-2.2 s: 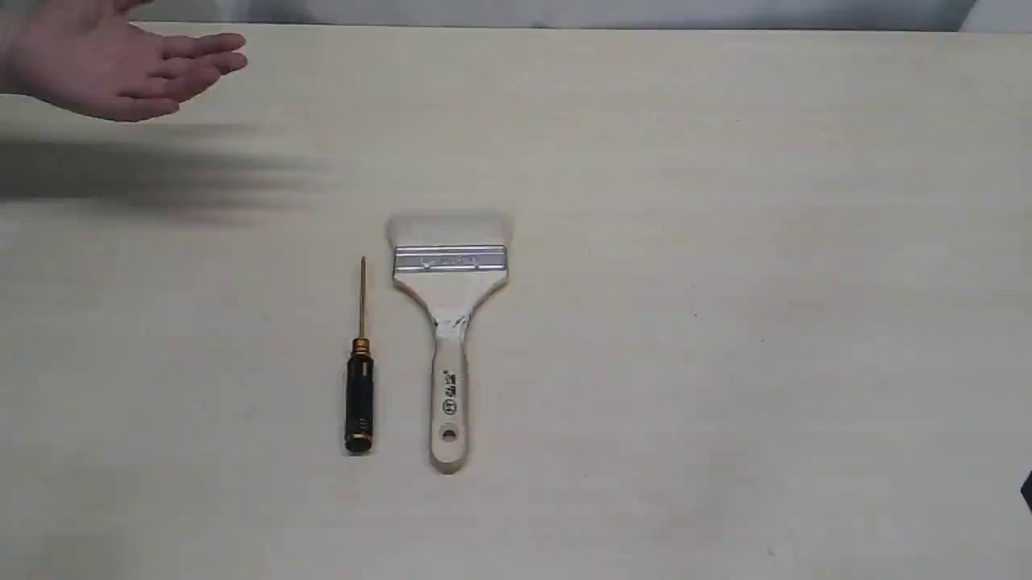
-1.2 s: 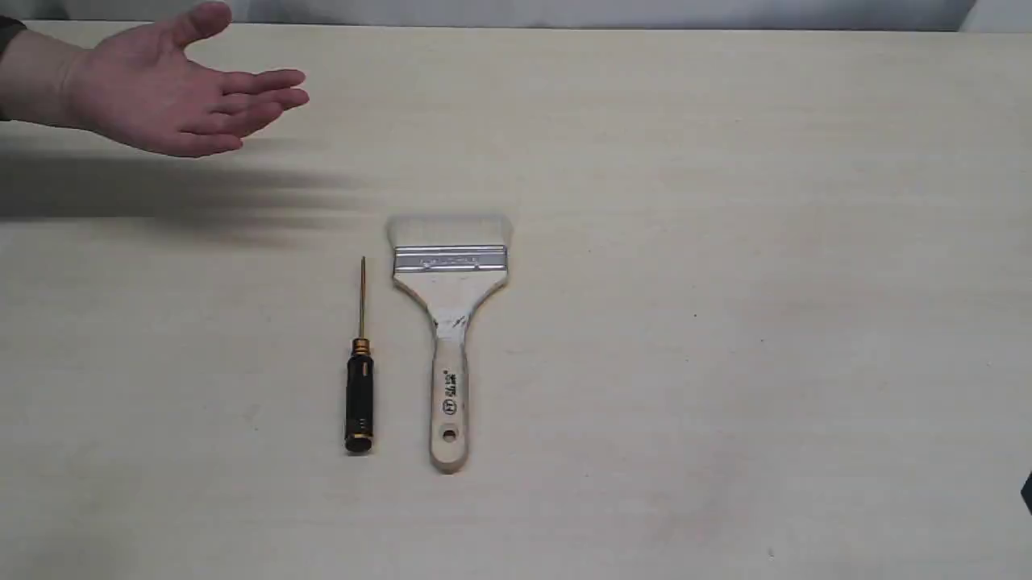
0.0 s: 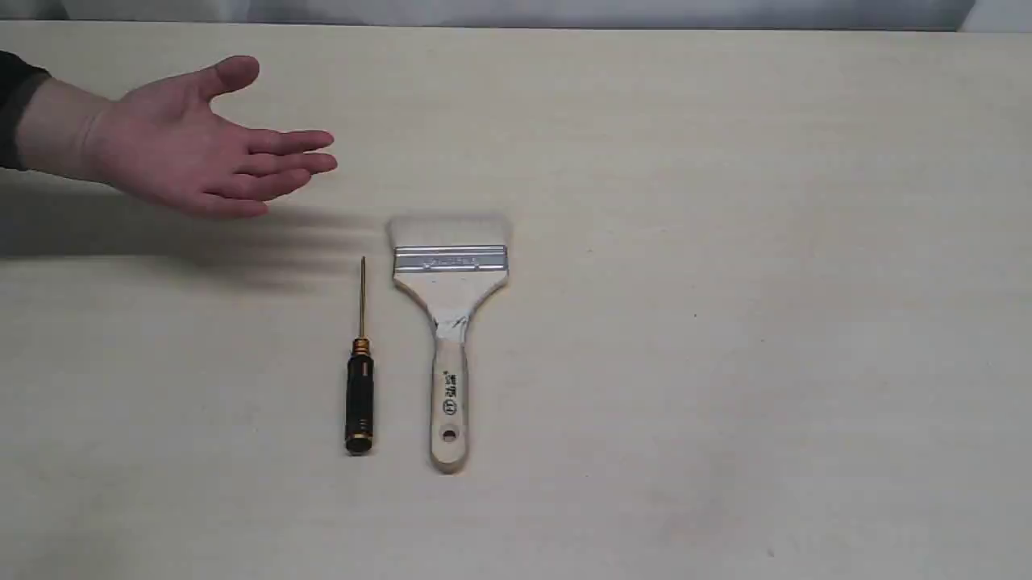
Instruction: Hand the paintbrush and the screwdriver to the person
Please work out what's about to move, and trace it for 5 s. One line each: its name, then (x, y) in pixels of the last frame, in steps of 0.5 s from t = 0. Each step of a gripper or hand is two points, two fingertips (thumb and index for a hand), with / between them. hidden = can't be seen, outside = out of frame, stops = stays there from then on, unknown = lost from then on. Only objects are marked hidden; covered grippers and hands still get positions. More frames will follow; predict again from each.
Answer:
person's hand: (255, 66)/(332, 139) (248, 45)/(325, 116) (246, 28)/(323, 97) (249, 35)/(327, 102) (249, 38)/(326, 105) (250, 34)/(327, 100) (252, 27)/(331, 92) (253, 28)/(331, 92) (253, 31)/(331, 92) (254, 34)/(332, 96) (256, 38)/(333, 101)
robot's right gripper: outside outside outside outside outside outside outside outside (413, 59)/(497, 28) (413, 213)/(486, 185) (416, 290)/(479, 269)

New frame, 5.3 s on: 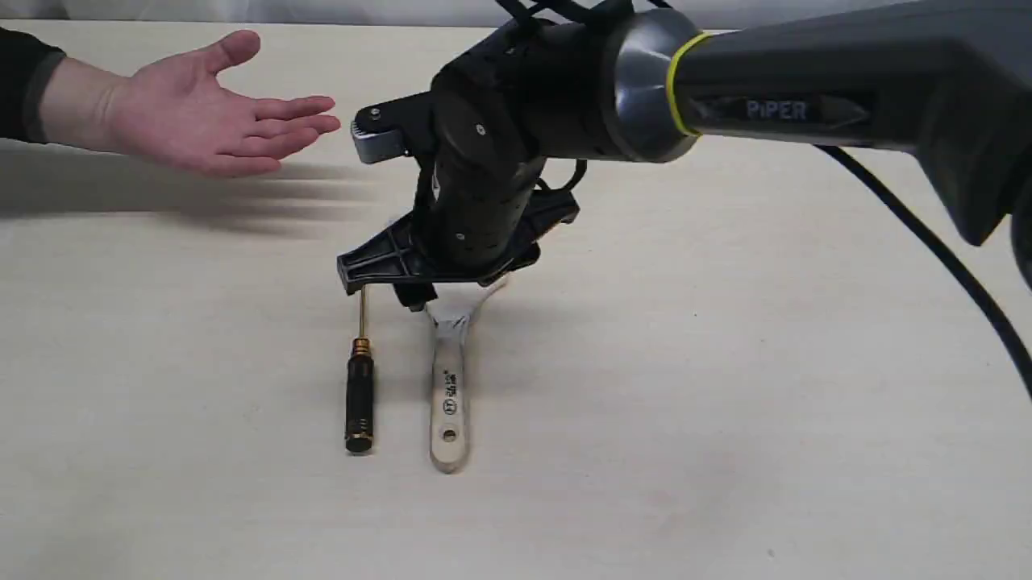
wide wooden paintbrush: (450, 338) (450, 338) (434, 322) (402, 219) (340, 161) (278, 102) (232, 95) (184, 90) hidden hidden hidden
black and gold screwdriver: (360, 361) (360, 361) (360, 361) (360, 361) (360, 361) (360, 361) (360, 361) (360, 361) (360, 361) (339, 349) (286, 320)
person's hand: (256, 40)/(334, 103) (255, 35)/(331, 98) (253, 37)/(329, 100) (256, 42)/(331, 100) (272, 52)/(353, 114) (287, 62)/(376, 128) (246, 89)/(327, 94) (181, 126)/(250, 42) outside outside outside
robot's right gripper: (407, 306)/(478, 283) (414, 352)/(483, 331) (427, 337)/(468, 322) (401, 264)/(444, 249) (315, 88)/(365, 78) (262, 109)/(305, 98) (266, 170)/(331, 144) (302, 232)/(375, 202) (302, 335)/(372, 301) (329, 409)/(392, 378) (349, 402)/(375, 388)

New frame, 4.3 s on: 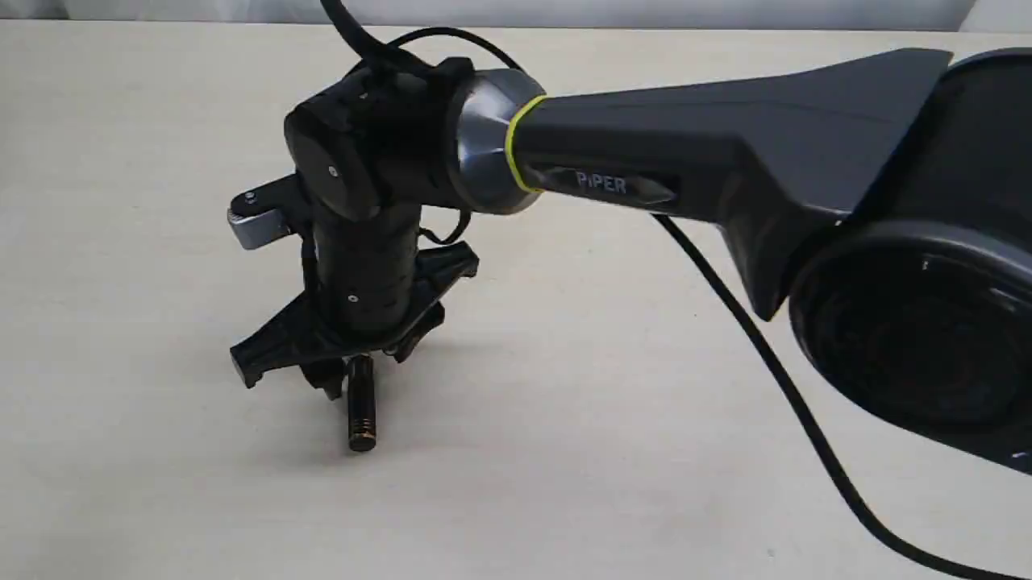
black and gold screwdriver: (360, 361) (307, 331) (255, 302) (215, 222) (182, 110) hidden hidden hidden hidden hidden hidden
person's hand: outside outside (271, 13)/(351, 68) (261, 35)/(342, 103) (245, 72)/(326, 163) outside outside outside outside outside outside
robot's right gripper: (323, 397)/(390, 363) (350, 403)/(376, 390) (315, 379)/(341, 363) (110, 162)/(146, 143) (164, 153)/(209, 133) (186, 127)/(208, 116) (151, 40)/(160, 35) (384, 187)/(392, 181) (475, 152)/(482, 145) (692, 70)/(700, 66) outside

